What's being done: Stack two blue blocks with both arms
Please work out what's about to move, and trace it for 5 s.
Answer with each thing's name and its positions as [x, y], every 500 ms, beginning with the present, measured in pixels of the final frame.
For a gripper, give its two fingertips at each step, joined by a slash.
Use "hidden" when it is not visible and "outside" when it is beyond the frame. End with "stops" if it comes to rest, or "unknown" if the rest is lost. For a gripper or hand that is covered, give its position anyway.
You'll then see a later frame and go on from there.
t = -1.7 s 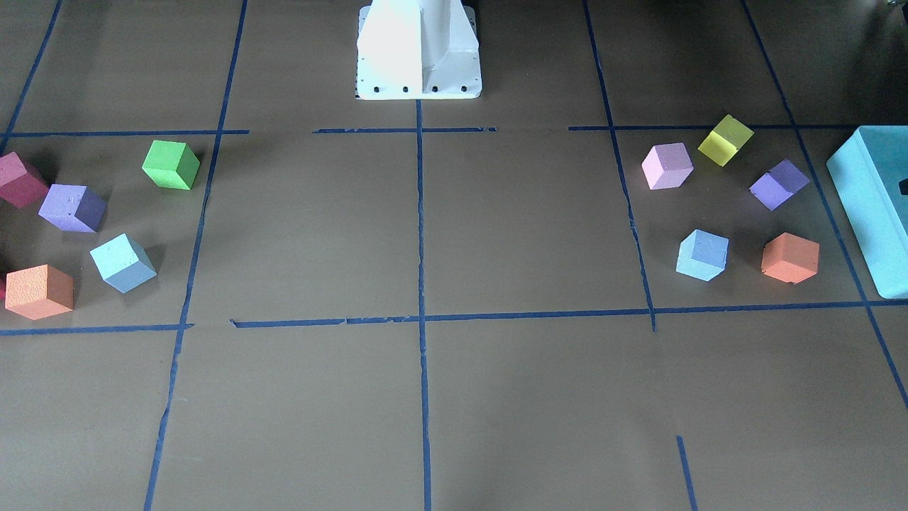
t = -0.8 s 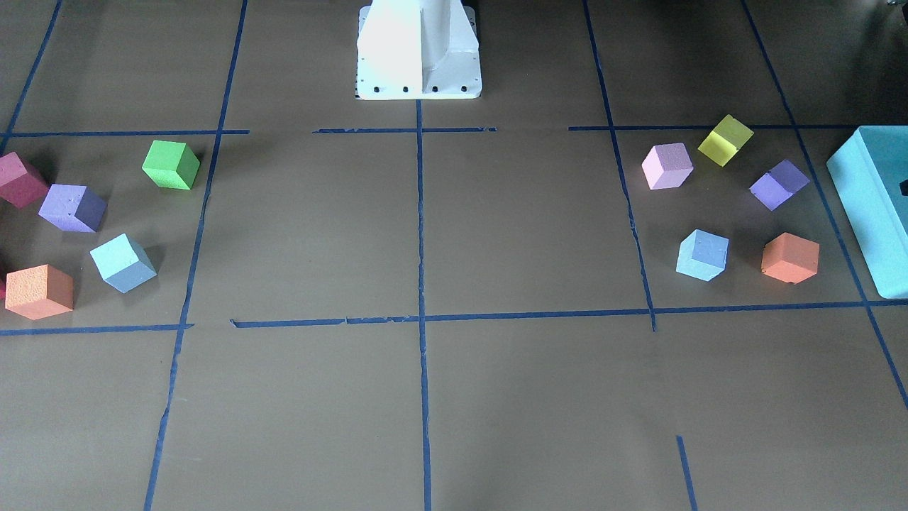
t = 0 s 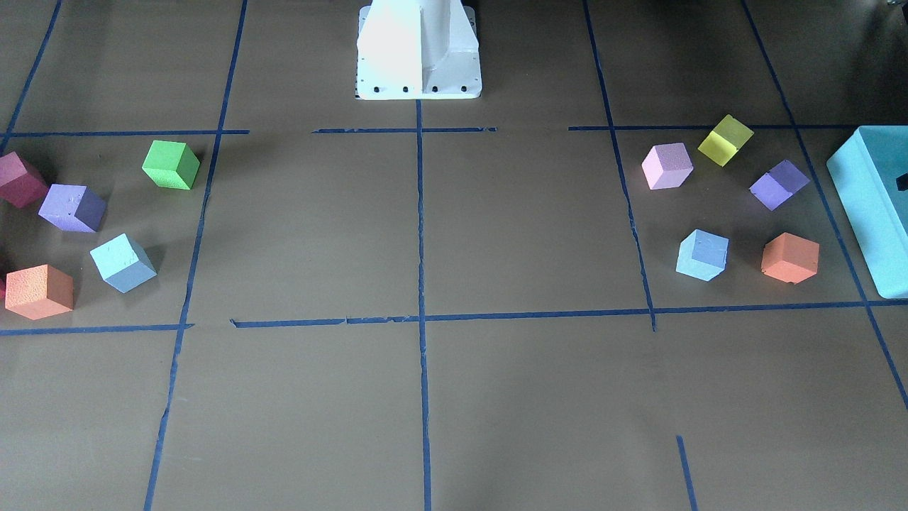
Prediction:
light blue block: [123, 263] [123, 263] [123, 263] [123, 263] [123, 263] [123, 263] [202, 256] [310, 246] [418, 236] stops
robot's right gripper: outside [67, 269]/[10, 298] [126, 266]/[70, 294] [139, 255]/[87, 282] [149, 248]/[99, 275] [144, 250]/[103, 271] [176, 249]/[146, 263] [343, 228]/[314, 234] [435, 228]/[406, 227] stops

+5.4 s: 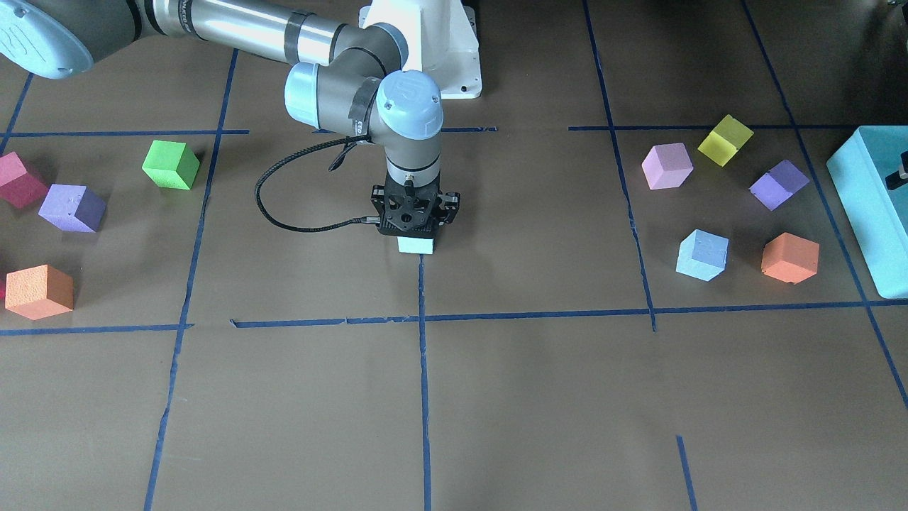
light blue block: [702, 254] [702, 254] [702, 254] [702, 254] [702, 254] [702, 254] [699, 255] [693, 258] [686, 261] [627, 257] [485, 243]
robot's left gripper: outside/[892, 184] outside/[886, 187] [837, 229]/[789, 207] [773, 244]/[726, 220] [752, 258]/[703, 239] [741, 261]/[692, 247] [722, 259]/[675, 246] [721, 264]/[674, 251] [706, 266]/[674, 257] [613, 272]/[586, 267] [476, 246]/[447, 243]
robot's right gripper: [432, 228]/[403, 225] [435, 212]/[385, 210] [350, 192]/[294, 195] [302, 204]/[246, 207] [298, 209]/[242, 212] [298, 211]/[242, 214] [297, 212]/[242, 215] [298, 212]/[242, 215] [297, 212]/[242, 214] [225, 210]/[167, 213] [129, 210]/[68, 216]

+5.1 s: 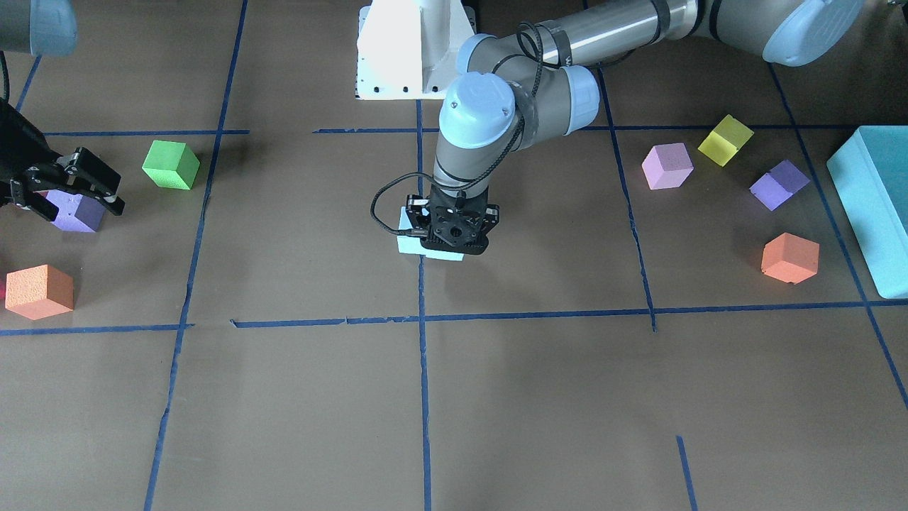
light blue block: [445, 238] [437, 233] [428, 228] [422, 224] [417, 220] [414, 217] stops
robot's left gripper: [460, 246]/[431, 242] [449, 247]/[419, 244] [441, 237]/[412, 235] [435, 230]/[406, 228] [430, 227]/[400, 225] [428, 222]/[399, 220] [427, 221]/[397, 219] [436, 220]/[386, 216] [443, 201]/[389, 193] [571, 200]/[513, 187] [804, 220]/[742, 202]
robot's right gripper: [123, 210]/[61, 216] [118, 210]/[57, 215] [118, 210]/[58, 215] [119, 210]/[58, 215] [119, 210]/[58, 215] [119, 210]/[58, 216] [118, 211]/[58, 216] [118, 211]/[58, 216] [118, 212]/[57, 217] [97, 212]/[34, 218] [2, 214]/outside

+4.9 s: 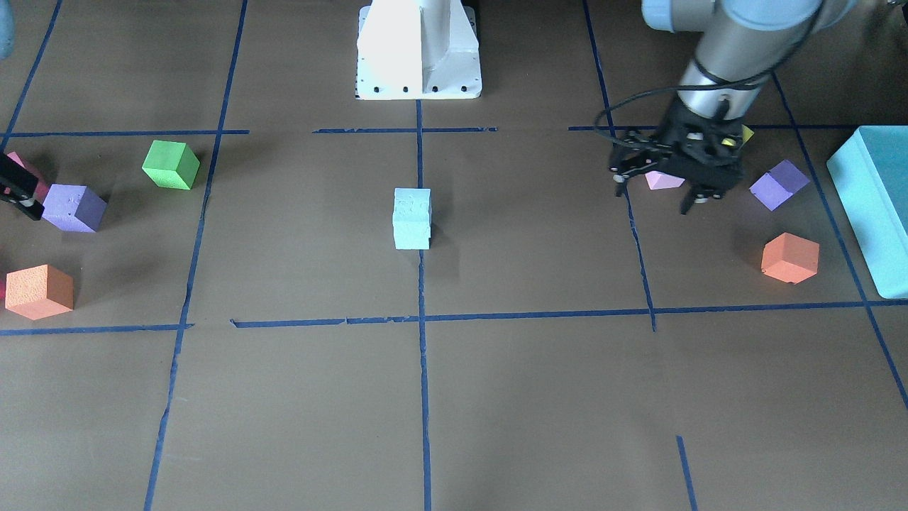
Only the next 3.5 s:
robot's left gripper: [738, 216]/[677, 199] outside/[876, 212] outside outside outside outside stops
robot's right gripper: [30, 215]/outside outside outside stops

